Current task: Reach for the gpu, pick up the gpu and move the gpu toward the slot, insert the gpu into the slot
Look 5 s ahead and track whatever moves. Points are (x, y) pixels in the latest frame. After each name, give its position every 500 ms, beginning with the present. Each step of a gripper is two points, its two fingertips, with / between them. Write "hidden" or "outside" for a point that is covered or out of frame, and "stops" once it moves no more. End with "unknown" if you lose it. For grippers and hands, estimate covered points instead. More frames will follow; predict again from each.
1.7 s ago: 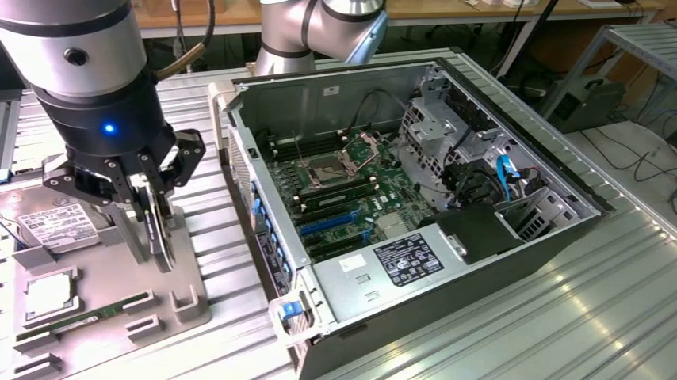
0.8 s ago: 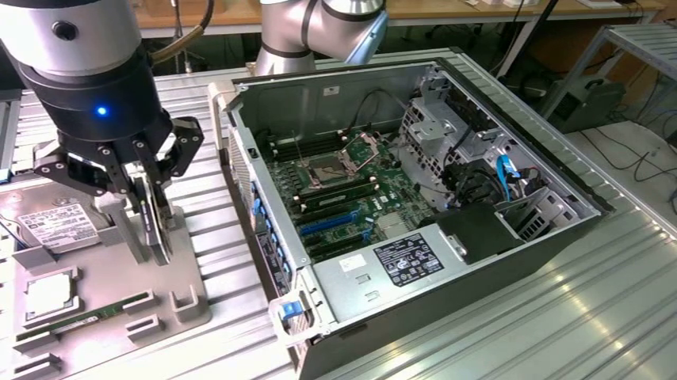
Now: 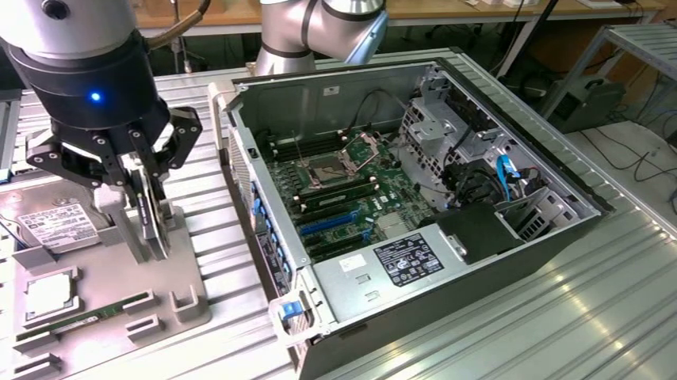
graphics card: (146, 206) (143, 196) (140, 186) (137, 177) (134, 168) (131, 159) (128, 150) (127, 144) (129, 142) (142, 140) (154, 138)
gripper: (157, 194)/(138, 199) (155, 187)/(136, 192) (151, 176)/(131, 181) (146, 165)/(126, 170) (143, 155)/(121, 160) (140, 147)/(118, 152) (137, 139)/(114, 143) (136, 134)/(113, 139) (139, 134)/(116, 139) (147, 132)/(125, 137) (166, 130)/(144, 134)

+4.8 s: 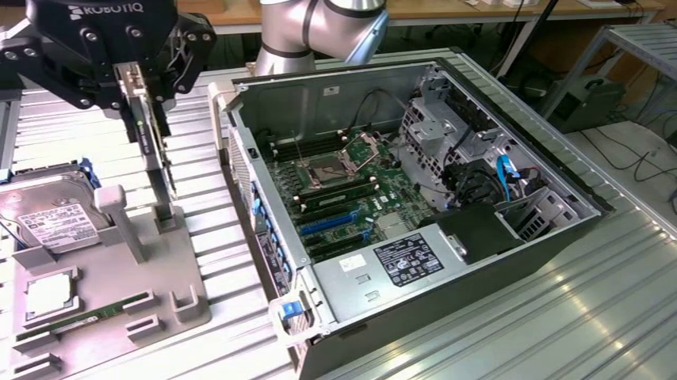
graphics card: (149, 138) (162, 136) (175, 135) (188, 133) (199, 131) (207, 130) (217, 129) (228, 127) (236, 126) (241, 126) (247, 125)
gripper: (158, 131)/(135, 135) (175, 128)/(154, 132) (187, 126)/(166, 130) (197, 125)/(176, 129) (206, 123)/(186, 127) (213, 122)/(193, 126) (223, 121)/(203, 125) (232, 119)/(213, 123) (238, 118)/(219, 122) (243, 118)/(224, 121) (248, 117)/(230, 121)

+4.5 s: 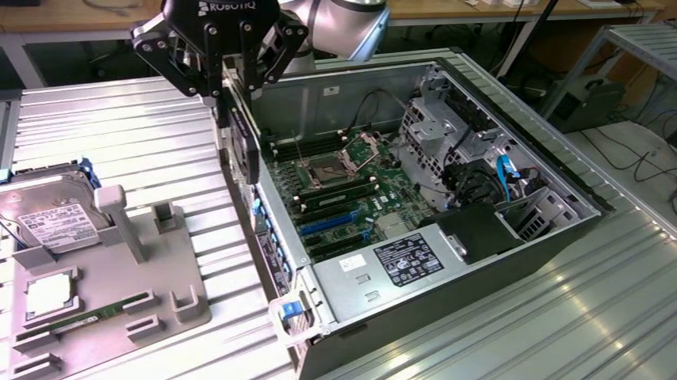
graphics card: (241, 126) (247, 125) (253, 124) (259, 123) (264, 123) (272, 122) (280, 121) (287, 120) (293, 119) (298, 118) (308, 117)
gripper: (243, 118)/(224, 121) (248, 117)/(230, 121) (254, 116)/(236, 120) (260, 115)/(242, 119) (265, 114)/(247, 118) (271, 114)/(253, 117) (281, 112)/(264, 115) (291, 112)/(274, 115) (294, 112)/(277, 115) (298, 111)/(281, 114) (305, 110)/(288, 113)

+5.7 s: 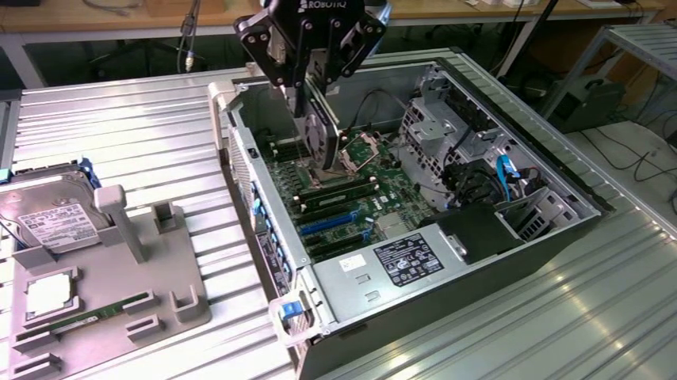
graphics card: (317, 115) (327, 114) (343, 111) (368, 108) (386, 106) (400, 103) stops
gripper: (313, 109)/(297, 112) (318, 108)/(302, 111) (335, 105)/(320, 108) (357, 102)/(343, 105) (386, 99)/(373, 101) (397, 98)/(384, 100) stops

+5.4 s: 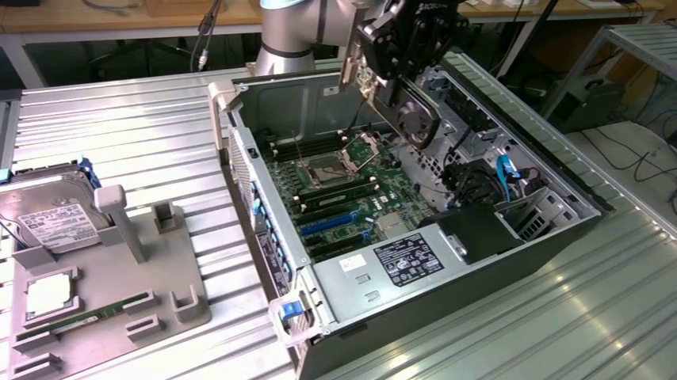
graphics card: (399, 100) (396, 99) (393, 98) (390, 97) (388, 96) (386, 96) (385, 96) stops

